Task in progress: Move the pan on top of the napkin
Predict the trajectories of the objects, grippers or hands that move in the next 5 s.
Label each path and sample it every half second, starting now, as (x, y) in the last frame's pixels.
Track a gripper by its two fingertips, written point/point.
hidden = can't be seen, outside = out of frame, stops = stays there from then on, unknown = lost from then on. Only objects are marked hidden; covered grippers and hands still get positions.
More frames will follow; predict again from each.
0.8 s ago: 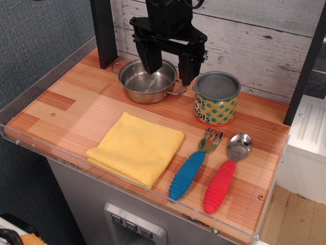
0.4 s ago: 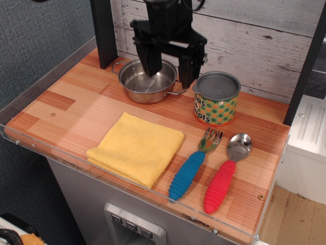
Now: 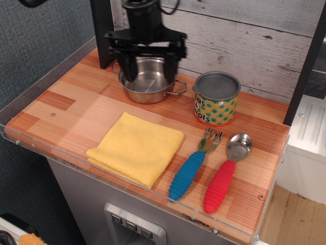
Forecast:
silver metal pan: (148, 81) (148, 81) (148, 81) (146, 79) (142, 77) (139, 74) (133, 77) (132, 99) (134, 117) (134, 130) (135, 139)
black robot gripper: (131, 82)/(170, 83) (120, 83)/(155, 80) (113, 89)/(145, 83) (111, 91)/(138, 87) (108, 88)/(128, 84) (106, 84)/(118, 81) (99, 86)/(107, 84) (96, 104)/(104, 104) (98, 120)/(105, 123) (99, 131)/(107, 136) (100, 138)/(107, 142)

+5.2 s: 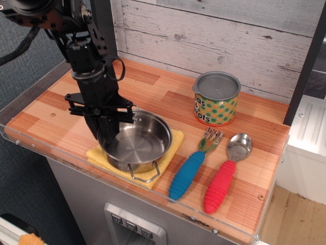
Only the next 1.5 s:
black robot gripper: (100, 140)/(108, 143) (89, 123)/(118, 128) (86, 102)/(122, 109) (82, 79)/(121, 85)

